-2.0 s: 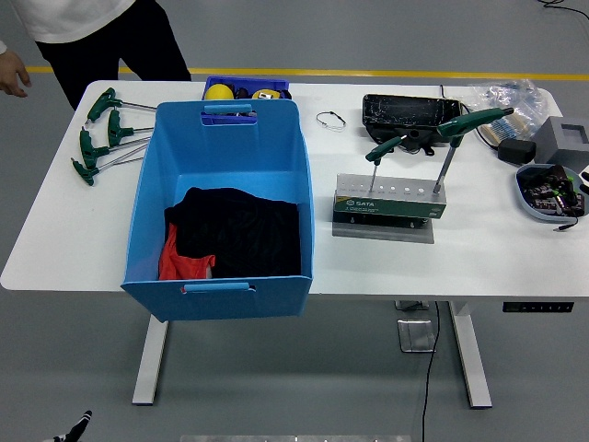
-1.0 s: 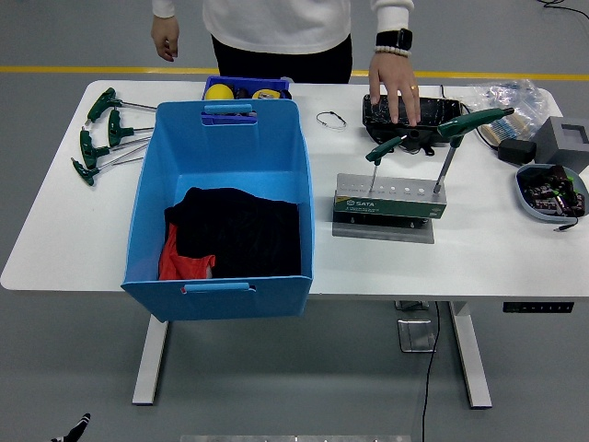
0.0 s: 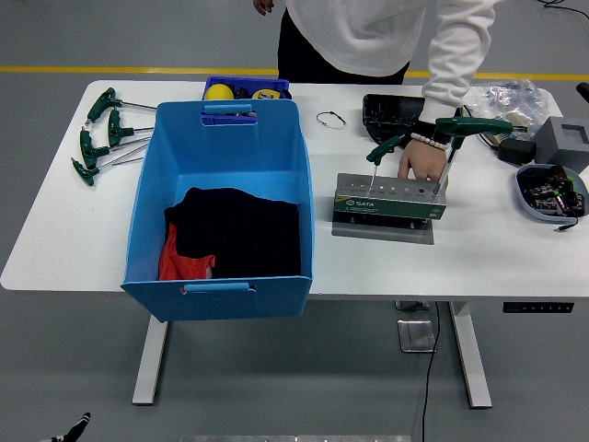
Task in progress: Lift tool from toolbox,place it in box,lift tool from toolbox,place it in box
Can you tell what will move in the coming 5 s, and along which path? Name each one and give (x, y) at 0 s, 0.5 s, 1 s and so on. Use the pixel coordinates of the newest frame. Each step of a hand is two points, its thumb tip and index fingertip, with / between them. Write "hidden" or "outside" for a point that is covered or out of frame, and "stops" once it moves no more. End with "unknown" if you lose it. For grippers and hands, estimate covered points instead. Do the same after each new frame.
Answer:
large green T-handle hex key: (456, 153) (456, 153) (456, 153) (456, 153) (456, 153) (456, 153) (456, 153) (456, 153) (456, 152) (461, 147) (467, 134)
right robot hand: outside (478, 104)/(491, 52) (454, 116)/(467, 75) (436, 135)/(454, 106) (444, 138)/(467, 114) (429, 151)/(459, 114) (433, 150)/(464, 115) (430, 150)/(461, 116) (429, 148)/(460, 115) (438, 145)/(467, 112) (445, 134)/(474, 99)
left robot hand: (87, 414)/(80, 440) (88, 410)/(81, 439) (88, 407)/(82, 437) (88, 405)/(83, 436) (89, 400)/(84, 430) (90, 401)/(86, 431) (91, 402)/(86, 432) stops

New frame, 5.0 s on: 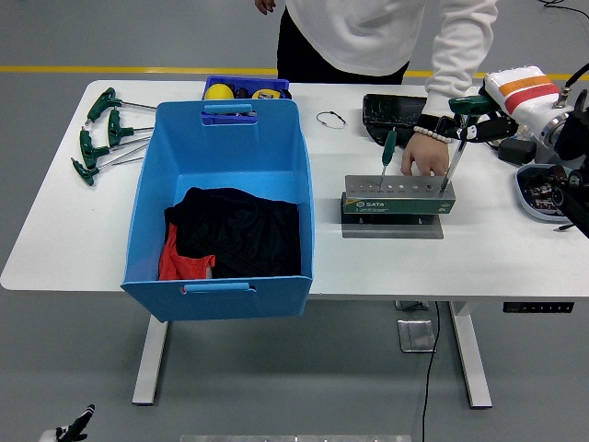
large green T-handle hex key: (467, 134) (469, 114) (470, 83) (408, 58) (316, 84) (276, 159) (258, 208) (227, 248) (209, 264) stops
right robot hand: (445, 134)/(474, 99) (452, 109)/(480, 72) (455, 70)/(488, 33) (395, 36)/(423, 9) (296, 76)/(326, 28) (257, 158)/(273, 112) (242, 213)/(244, 169) (245, 234)/(234, 188) (258, 208)/(249, 165) (291, 168)/(289, 130) (346, 180)/(351, 149)
left robot hand: (93, 406)/(87, 436) (88, 406)/(82, 436) (82, 411)/(75, 440) (81, 414)/(74, 440) (79, 416)/(73, 440) (80, 417)/(73, 440) (78, 418)/(72, 440) (77, 418)/(70, 440) (76, 417)/(70, 440) (77, 413)/(71, 440) (82, 403)/(74, 433)
human hand on the right: (407, 176)/(426, 186) (405, 173)/(424, 184) (387, 167)/(410, 180) (365, 173)/(381, 185) (358, 176)/(370, 188) stops

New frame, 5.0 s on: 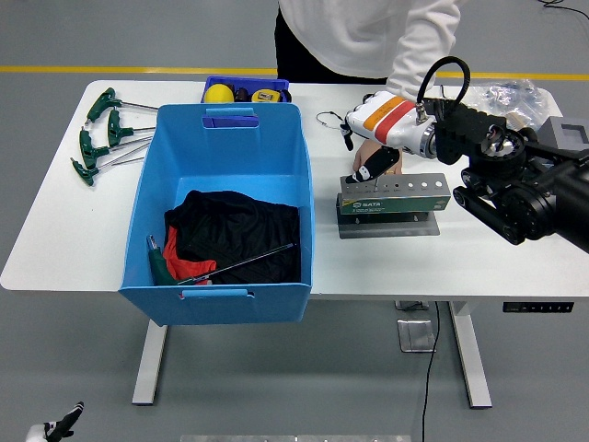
small green T-handle hex key: (382, 162) (382, 164) (384, 170) (396, 174) (399, 176) (403, 177) (411, 179) (420, 180) (424, 179) (426, 169) (429, 146)
grey and green metal tool rack: (393, 205) (393, 205) (395, 212) (405, 217) (411, 217) (414, 217) (419, 218) (426, 219) stops
right robot hand: (346, 180)/(351, 149) (369, 197)/(371, 167) (373, 202)/(374, 171) (389, 201)/(390, 172) (394, 209)/(396, 180) (396, 213)/(402, 183) (403, 212)/(412, 184) (410, 213)/(419, 182) (407, 204)/(419, 169) (406, 189)/(422, 156) (407, 165)/(425, 134)
left robot hand: (82, 403)/(74, 433) (85, 401)/(76, 430) (89, 396)/(79, 425) (90, 384)/(81, 412) (90, 377)/(82, 404) (88, 378)/(81, 405) (87, 379)/(80, 407) (85, 382)/(78, 410) (80, 388)/(73, 417) (75, 394)/(68, 423) (68, 401)/(60, 431)
human hand on the right: (357, 176)/(370, 188) (358, 176)/(370, 188) (363, 180)/(374, 192) (372, 184)/(383, 197) (377, 185)/(389, 197) (381, 186)/(392, 198) (386, 186)/(396, 198) (392, 188)/(402, 200) stops

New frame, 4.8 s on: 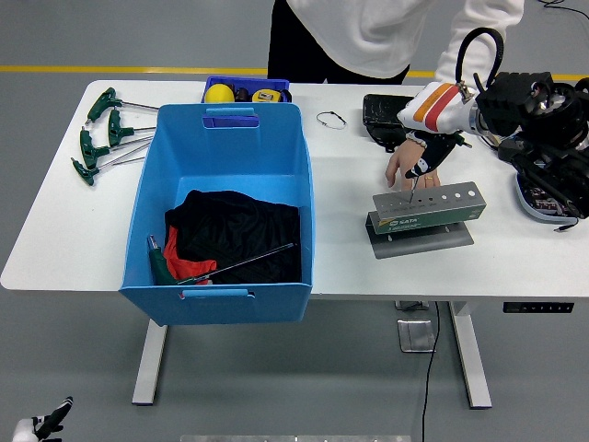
small green T-handle hex key: (427, 157) (432, 131) (376, 106) (297, 107) (248, 150) (219, 151) (252, 192) (261, 203) stops
grey and green metal tool rack: (424, 219) (424, 219) (415, 215) stops
right robot hand: (406, 176)/(423, 145) (409, 148)/(427, 117) (353, 119)/(373, 84) (274, 123)/(292, 84) (227, 169)/(242, 132) (221, 193)/(220, 154) (226, 200)/(218, 154) (241, 169)/(218, 101) (369, 111)/(340, 52) (510, 77)/(487, 26) (566, 144)/(565, 81)
left robot hand: (71, 398)/(63, 427) (63, 407)/(54, 437) (62, 410)/(53, 439) (62, 408)/(53, 438) (65, 401)/(54, 431) (66, 396)/(55, 426) (66, 397)/(56, 428) (68, 400)/(58, 430) (69, 409)/(59, 436) (71, 420)/(62, 440) (76, 426)/(66, 440)
human hand on the right: (390, 186)/(406, 197) (387, 187)/(402, 196) (378, 177)/(393, 189) (327, 92)/(338, 103) (246, 42)/(255, 49) (55, 37)/(58, 46) outside outside outside outside outside

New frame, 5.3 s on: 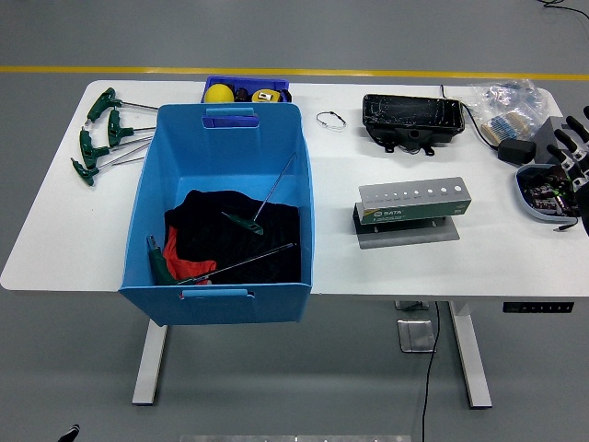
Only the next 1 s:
right robot hand: (572, 180)/(567, 119) (576, 182)/(572, 113) (572, 180)/(568, 105)

